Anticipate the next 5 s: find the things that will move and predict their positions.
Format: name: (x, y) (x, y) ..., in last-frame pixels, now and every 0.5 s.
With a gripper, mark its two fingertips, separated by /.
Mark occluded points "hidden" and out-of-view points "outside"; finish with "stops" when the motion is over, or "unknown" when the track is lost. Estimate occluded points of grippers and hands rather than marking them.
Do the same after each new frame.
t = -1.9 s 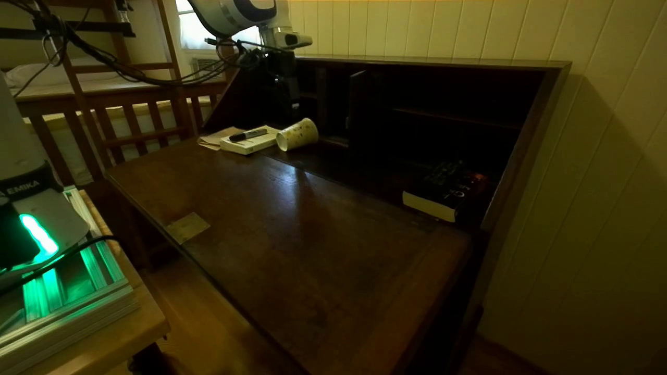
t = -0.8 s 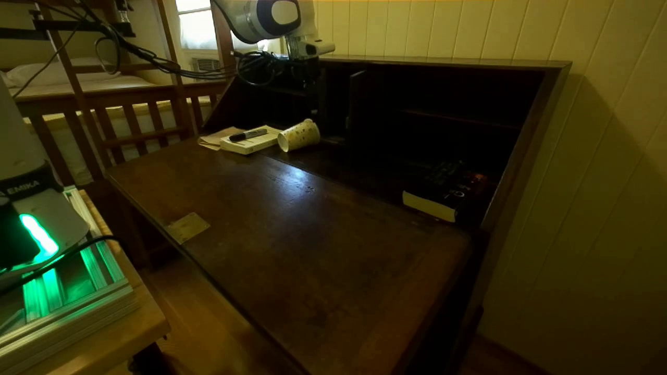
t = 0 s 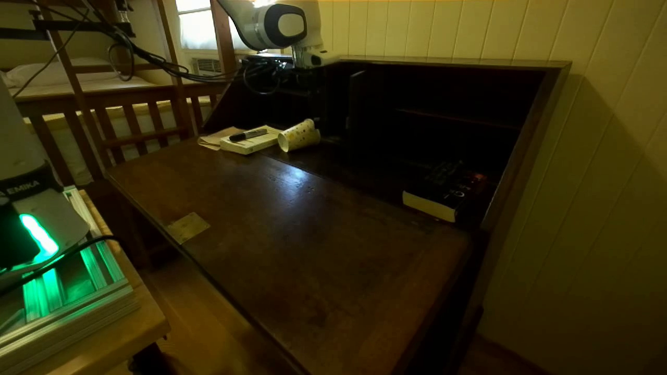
dotted paper cup: (299, 135) (296, 135) (292, 134) (287, 129) (288, 133) stops
gripper: (319, 128)/(318, 119) (313, 132)/(312, 124) (312, 130)/(310, 127) (306, 118)/(306, 118) (305, 114)/(305, 114) (308, 114)/(305, 110) (304, 124)/(298, 116) (304, 130)/(299, 121) (304, 133)/(300, 128) (305, 124)/(305, 123) (306, 121)/(304, 118)

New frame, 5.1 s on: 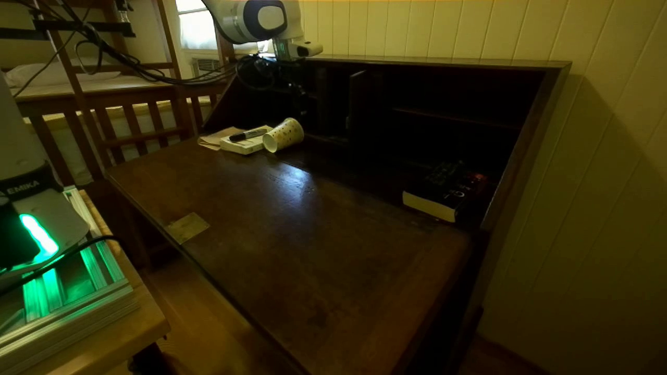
dotted paper cup: (283, 134) (283, 134) (280, 133) (276, 131) (275, 126) (279, 115) (282, 107) (284, 100) (286, 94) stops
gripper: (306, 121)/(303, 118) (300, 126)/(294, 120) (299, 133)/(294, 127) (296, 134)/(295, 133) (297, 124)/(296, 124) (303, 109)/(303, 109) (296, 94)/(296, 93) (295, 76)/(294, 75) stops

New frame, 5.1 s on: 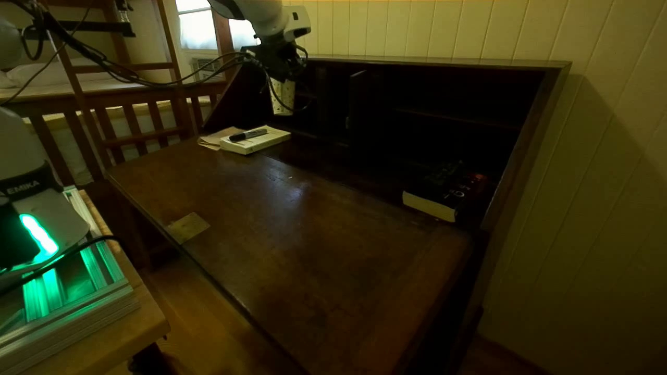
dotted paper cup: (282, 95) (277, 107) (282, 111) (282, 118) (281, 123) (282, 126) (279, 129) (277, 131) stops
gripper: (296, 78)/(295, 78) (291, 90)/(291, 90) (295, 94)/(294, 94) (295, 101)/(295, 101) (293, 106)/(293, 106) (295, 108)/(295, 108) (292, 113)/(292, 112) (291, 114)/(290, 113) (293, 116)/(283, 109) (295, 112)/(276, 99) (290, 106)/(272, 94)

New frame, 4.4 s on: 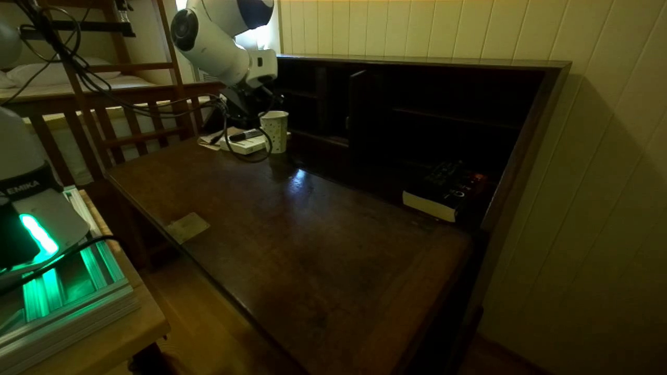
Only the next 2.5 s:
gripper: (295, 114)/(278, 101) (292, 107)/(273, 94) (282, 105)/(264, 93) (278, 107)/(261, 96) (274, 107)/(258, 96) (275, 96)/(258, 87)

